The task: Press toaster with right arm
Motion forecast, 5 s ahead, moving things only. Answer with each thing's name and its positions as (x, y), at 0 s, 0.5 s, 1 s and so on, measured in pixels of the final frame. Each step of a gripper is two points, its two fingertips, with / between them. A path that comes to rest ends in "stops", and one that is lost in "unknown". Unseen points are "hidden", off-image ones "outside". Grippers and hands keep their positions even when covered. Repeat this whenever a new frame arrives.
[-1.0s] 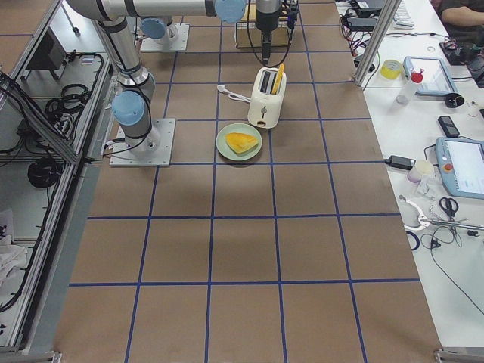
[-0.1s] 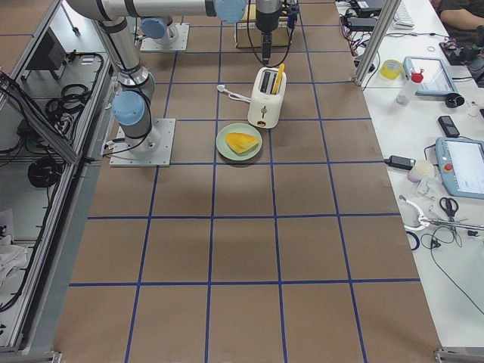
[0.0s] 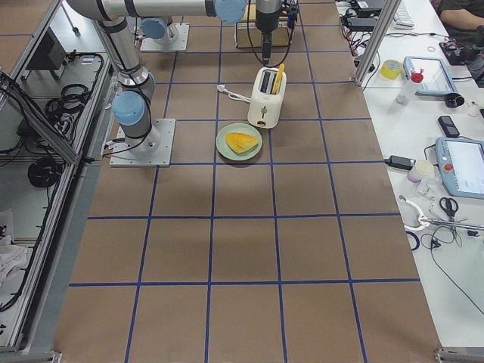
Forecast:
robot gripper: (265, 64)/(265, 62) (268, 67)/(268, 65) (274, 82)/(274, 80) (276, 93)/(276, 91) (273, 100)/(273, 98) (270, 107)/(270, 106) (267, 112)/(267, 111) (267, 114)/(267, 112) stops

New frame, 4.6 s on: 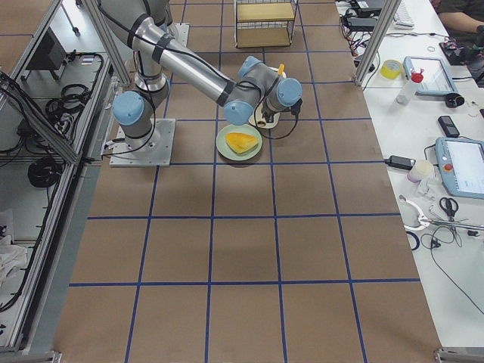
robot gripper: (265, 115)/(265, 113) (265, 117)/(265, 116) (264, 120)/(264, 118) (264, 122)/(264, 121) (265, 117)/(265, 115) (265, 106)/(265, 104) (263, 96)/(264, 94) (260, 86)/(261, 84) (260, 71)/(261, 70) (263, 63)/(263, 61) (265, 63)/(265, 62)

